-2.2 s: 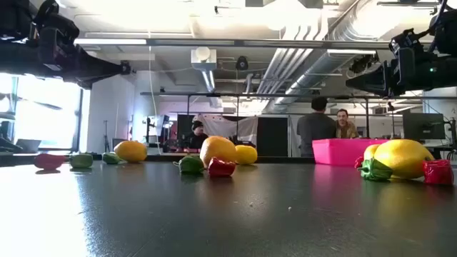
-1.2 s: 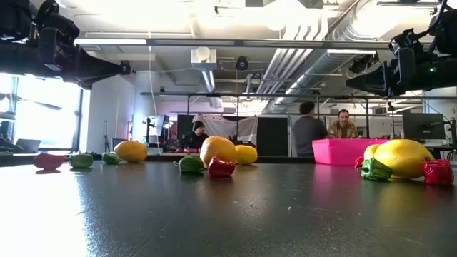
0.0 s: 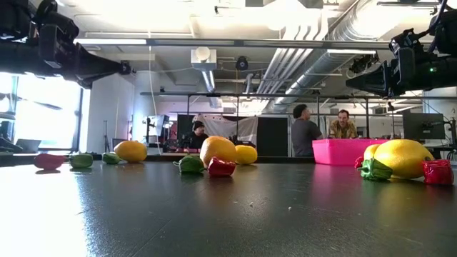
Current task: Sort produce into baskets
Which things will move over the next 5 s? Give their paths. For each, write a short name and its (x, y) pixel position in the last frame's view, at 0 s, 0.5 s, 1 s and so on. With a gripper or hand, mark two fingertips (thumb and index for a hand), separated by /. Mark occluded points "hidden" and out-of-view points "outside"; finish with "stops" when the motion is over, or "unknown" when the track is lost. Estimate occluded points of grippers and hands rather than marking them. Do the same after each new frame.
left gripper: (124, 68)/(122, 68) (126, 69)/(124, 69) (136, 76)/(134, 75) (139, 88)/(136, 88) (146, 71)/(144, 70) (171, 96)/(169, 95) (196, 114)/(194, 113) (221, 130)/(219, 129) (226, 148)/(221, 148) (231, 155)/(216, 153) (229, 156)/(214, 155)

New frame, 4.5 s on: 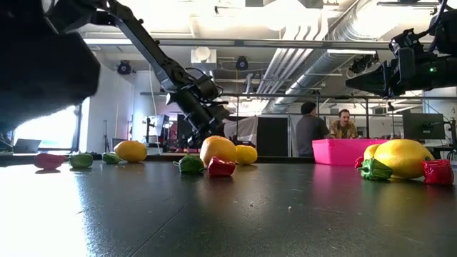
left gripper: (231, 155)/(216, 153) (229, 156)/(214, 155) (229, 157)/(213, 155) (225, 157)/(214, 156) (226, 156)/(217, 155) (231, 156)/(222, 154) (236, 156)/(226, 155) stops
human hand: outside outside outside outside (40, 118)/(0, 93) (42, 132)/(0, 106) (45, 157)/(0, 127) (49, 182)/(0, 148) (68, 184)/(16, 151) (97, 171)/(42, 140) (124, 158)/(68, 135)

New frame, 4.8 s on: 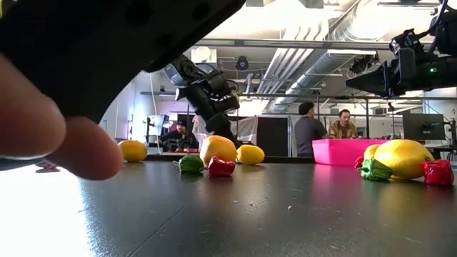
small red pepper: hidden hidden hidden hidden hidden hidden (200, 107) (145, 70) hidden hidden hidden
left gripper: (241, 155)/(228, 155) (236, 156)/(225, 156) (232, 157)/(221, 157) (227, 158)/(218, 158) (222, 142)/(214, 141) (216, 125)/(211, 125) (201, 104)/(198, 103) (144, 65)/(147, 64) outside outside outside
human hand: (114, 163)/(57, 134) (139, 152)/(84, 137) (163, 140)/(111, 139) (188, 129)/(138, 142) outside outside outside outside outside outside outside

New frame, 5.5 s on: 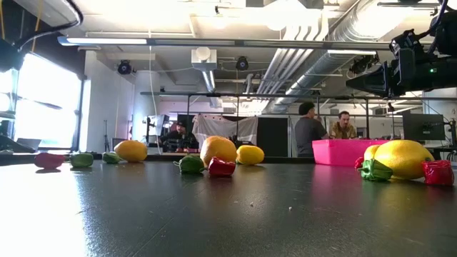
left gripper: outside (70, 55)/(67, 52) (170, 72)/(167, 70) (205, 73)/(203, 72) (206, 81)/(204, 80) (209, 83)/(207, 83) (210, 80)/(208, 80) stops
right gripper: (346, 83)/(348, 84) (346, 83)/(348, 84) (346, 83)/(348, 84) (346, 83)/(348, 84) (346, 81)/(348, 83) (349, 82)/(349, 86) (354, 83)/(351, 94) (368, 97)/(362, 108) (402, 132)/(379, 133) (408, 148)/(379, 148) (407, 158)/(375, 160)

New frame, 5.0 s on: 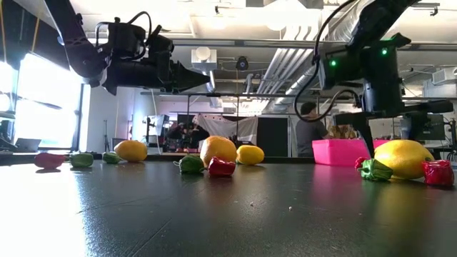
yellow lemon: hidden hidden (366, 118) (361, 129) (355, 141) hidden hidden hidden hidden hidden hidden
right gripper: (407, 158)/(375, 160) (400, 160)/(381, 161) (378, 114)/(360, 119) (371, 126)/(354, 130) (363, 139)/(348, 140) (360, 145)/(346, 146) (361, 146)/(348, 146) (362, 146)/(345, 146) (360, 146)/(340, 145) (356, 141)/(336, 141) (336, 132)/(326, 131)

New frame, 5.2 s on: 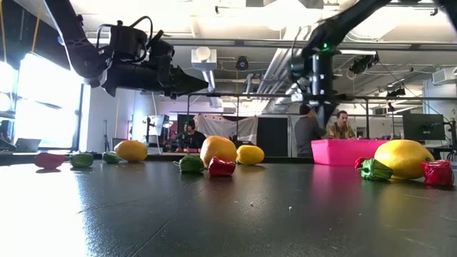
small green pepper: (376, 170) (376, 170) (376, 170) (376, 170) (376, 170) (368, 150) (355, 119) hidden hidden hidden hidden
left gripper: (208, 84)/(206, 84) (209, 83)/(207, 83) (214, 77)/(211, 77) (215, 83)/(213, 83) (220, 95)/(218, 95) (220, 95)/(218, 95) (220, 95)/(218, 95) (220, 95)/(218, 95) (220, 95)/(218, 95) (216, 96)/(214, 96) (216, 96)/(214, 96)
right gripper: (324, 127)/(320, 127) (298, 109)/(292, 110) (306, 102)/(300, 102) (355, 131)/(341, 134) (379, 165)/(360, 163) (374, 151)/(362, 148) (359, 120)/(350, 118) outside outside outside outside

